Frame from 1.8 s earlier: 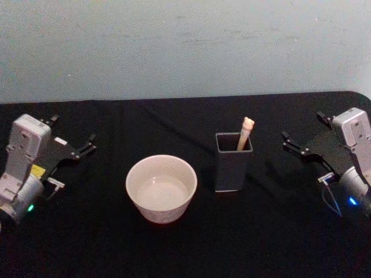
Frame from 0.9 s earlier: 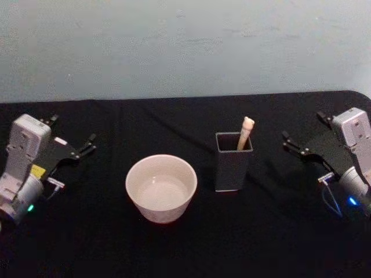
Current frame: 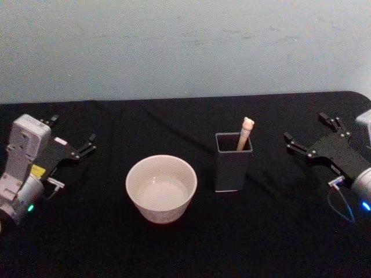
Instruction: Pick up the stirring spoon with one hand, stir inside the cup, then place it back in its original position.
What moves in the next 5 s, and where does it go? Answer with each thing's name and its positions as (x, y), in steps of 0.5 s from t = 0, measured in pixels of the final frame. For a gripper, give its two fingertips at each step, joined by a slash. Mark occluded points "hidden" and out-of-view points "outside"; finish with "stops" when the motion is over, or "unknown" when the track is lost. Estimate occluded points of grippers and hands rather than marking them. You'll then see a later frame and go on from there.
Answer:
metal spoon with beige handle: (239, 151) (239, 151) (239, 151) (239, 151) (239, 151) (239, 151) (240, 151) (241, 150) (242, 149) (245, 141) (252, 116)
robot's right gripper: (288, 136)/(322, 117) (273, 148)/(304, 127) (249, 144)/(277, 124) (238, 135)/(265, 118) (235, 132)/(262, 116) (235, 132)/(262, 116) (239, 129)/(258, 117) (246, 126)/(253, 121) (247, 126)/(253, 122) (251, 115)/(257, 112) (264, 85)/(271, 82)

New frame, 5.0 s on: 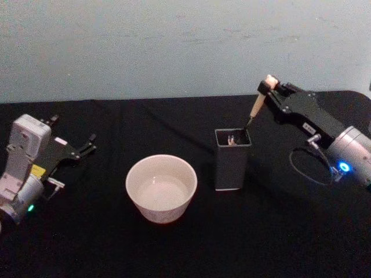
metal spoon with beige handle: (252, 116) (247, 86) (214, 108) (185, 132) (171, 164) (156, 178) (154, 164) (167, 155) (176, 163) (168, 164) (157, 162)
robot's right gripper: (264, 85)/(271, 82) (263, 56)/(270, 54) (220, 68)/(226, 64) (186, 106)/(192, 100) (170, 137)/(174, 130) (153, 154)/(157, 147) (145, 145)/(150, 138) (162, 129)/(167, 123) (173, 137)/(178, 130) (161, 156)/(165, 148) (142, 149)/(147, 142)

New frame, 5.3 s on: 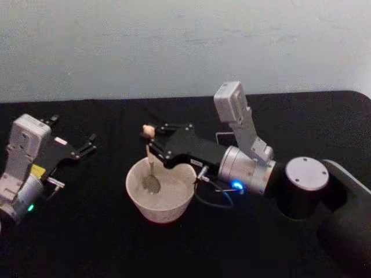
metal spoon with beige handle: (151, 160) (156, 165) (162, 169) (168, 174) (167, 167) (167, 159) (174, 160) (171, 170) (161, 170) (159, 161) (175, 158)
robot's right gripper: (145, 134)/(151, 128) (163, 122)/(168, 116) (176, 132)/(181, 126) (161, 149)/(167, 142) (143, 149)/(148, 143) (154, 131)/(160, 126) (172, 132)/(178, 126) (168, 147)/(173, 141) (147, 153)/(152, 146) (153, 133)/(159, 127) (172, 132)/(178, 126)

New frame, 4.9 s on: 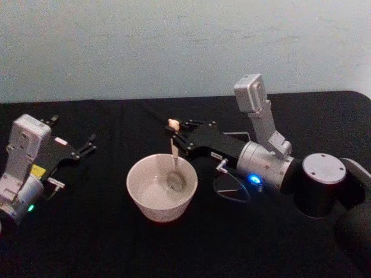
metal spoon with beige handle: (175, 156) (174, 167) (174, 162) (180, 152) (199, 127) (218, 102) (246, 97) (245, 115) (239, 134) (237, 142) (237, 143)
robot's right gripper: (170, 129)/(176, 124) (169, 139)/(174, 133) (171, 134)/(176, 129) (177, 125)/(183, 120) (192, 98)/(198, 94) (225, 68)/(232, 65) (255, 66)/(261, 63) (253, 84)/(259, 81) (243, 106)/(249, 102) (240, 116)/(246, 112) (241, 117)/(247, 114)

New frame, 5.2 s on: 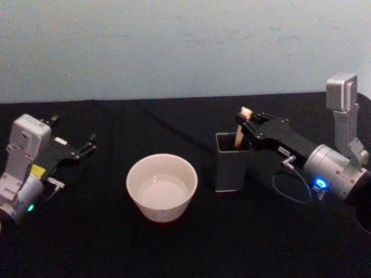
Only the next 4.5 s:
metal spoon with beige handle: (238, 144) (239, 149) stops
robot's right gripper: (241, 117)/(247, 114) (239, 117)/(247, 112) (232, 120)/(253, 109) (230, 121)/(257, 107) (269, 84)/(306, 72) (279, 125)/(314, 115) stops

